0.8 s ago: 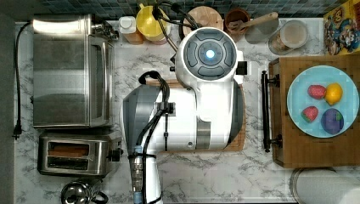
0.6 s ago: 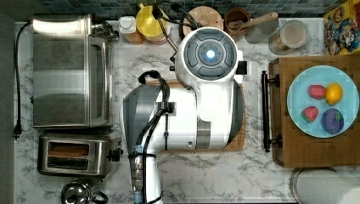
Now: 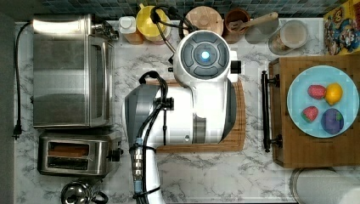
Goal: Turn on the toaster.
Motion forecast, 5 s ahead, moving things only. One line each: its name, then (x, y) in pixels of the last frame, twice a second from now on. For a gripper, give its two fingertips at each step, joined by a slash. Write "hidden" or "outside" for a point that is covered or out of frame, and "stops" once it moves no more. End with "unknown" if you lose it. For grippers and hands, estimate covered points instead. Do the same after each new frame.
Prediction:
gripper: (191, 79)/(187, 74) (177, 92)/(173, 89) (148, 113)/(143, 111) (134, 131)/(129, 130) (131, 155)/(126, 155) (124, 158)/(119, 159) (117, 154)/(112, 155) (123, 155)/(118, 156) (124, 153)/(119, 154) stops

